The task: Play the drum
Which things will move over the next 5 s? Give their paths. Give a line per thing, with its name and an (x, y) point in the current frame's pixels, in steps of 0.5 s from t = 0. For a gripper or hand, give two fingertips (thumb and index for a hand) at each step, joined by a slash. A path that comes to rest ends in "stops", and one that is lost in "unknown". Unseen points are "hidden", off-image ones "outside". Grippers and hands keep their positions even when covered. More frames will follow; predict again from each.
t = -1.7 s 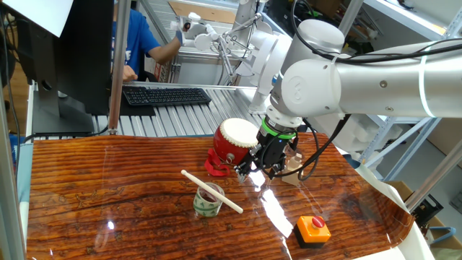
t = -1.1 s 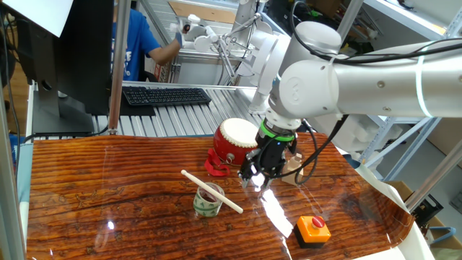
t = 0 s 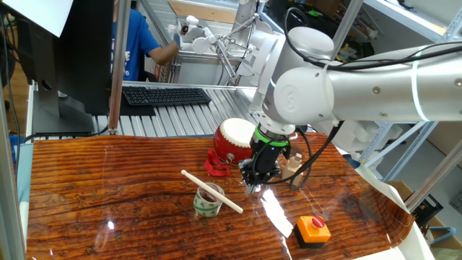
gripper: (248, 193)/(248, 193) (245, 194)/(245, 194) (243, 194)/(243, 194) (243, 195)/(243, 195) (243, 195)/(243, 195) (243, 195)/(243, 195) (243, 195)/(243, 195) (242, 195)/(242, 195) (238, 193)/(238, 193) (231, 189)/(231, 189) (229, 188)/(229, 188)

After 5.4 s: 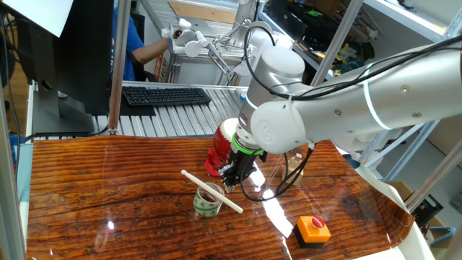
gripper: (227, 191)/(227, 191) (227, 191)/(227, 191) (227, 191)/(227, 191) (227, 191)/(227, 191) (227, 191)/(227, 191) (229, 188)/(234, 186) (229, 190)/(234, 188) (226, 195)/(231, 193) (227, 197)/(232, 195) stops

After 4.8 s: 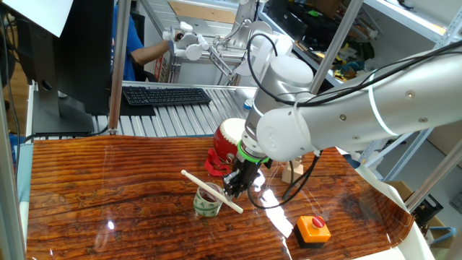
wooden drumstick: (212, 191) (212, 191) (212, 191) (213, 191) (217, 190) (219, 188) (227, 178) (232, 169) (244, 154) (256, 139) (258, 136)
gloved human hand: (177, 37)/(182, 35) (177, 37)/(182, 35) (177, 38)/(182, 35) (177, 38)/(182, 36) (177, 38)/(182, 36) (177, 38)/(182, 36) (179, 31)/(184, 29) (181, 26)/(186, 24) (186, 22)/(191, 20) (191, 18)/(196, 16) (193, 17)/(198, 15)
gripper: (227, 200)/(232, 198) (226, 201)/(233, 199) (224, 204)/(234, 200) (224, 205)/(234, 201) (226, 205)/(231, 203) (227, 204)/(230, 203) (231, 193)/(235, 192) (240, 183)/(243, 183) (254, 162)/(258, 162) (262, 153)/(265, 152) (263, 148)/(266, 148)

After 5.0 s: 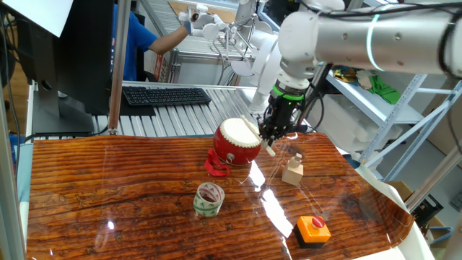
wooden drumstick: (258, 136) (258, 131) (258, 133) (250, 139) (246, 143) (248, 134) (244, 131) (234, 135) (231, 146) (228, 161) (224, 176)
gloved human hand: (193, 17)/(198, 15) (193, 17)/(198, 15) (192, 18)/(197, 16) (190, 22)/(195, 19) (189, 23)/(194, 21) (188, 18)/(193, 16) (186, 15)/(191, 13) (183, 16)/(188, 14) (181, 21)/(186, 19) (179, 26)/(184, 24) (177, 32)/(182, 30)
gripper: (263, 148)/(266, 148) (261, 144)/(264, 144) (261, 145)/(264, 145) (251, 152)/(254, 152) (252, 155)/(256, 155) (253, 143)/(256, 143) (250, 143)/(253, 143) (240, 146)/(243, 145) (242, 157)/(245, 156) (238, 178)/(241, 177) (233, 191)/(236, 189)

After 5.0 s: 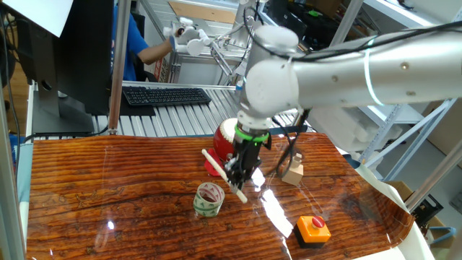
wooden drumstick: (224, 176) (222, 186) (219, 187) (217, 188) (217, 190) (216, 191) (214, 191) stops
gloved human hand: (177, 32)/(182, 30) (177, 36)/(182, 34) (175, 37)/(180, 35) (174, 38)/(180, 36) (174, 39)/(179, 37) (174, 40)/(179, 38) (173, 40)/(178, 38) (173, 40)/(178, 38) (173, 40)/(178, 38) (175, 33)/(180, 30) (181, 28)/(186, 26)
gripper: (233, 191)/(236, 189) (230, 203)/(233, 202) (226, 204)/(229, 203) (223, 206)/(226, 205) (222, 208)/(225, 207) (222, 208)/(226, 207) (220, 208)/(223, 207) (217, 210)/(224, 208) (215, 209)/(226, 206) (223, 197)/(234, 195) (243, 188)/(244, 188)

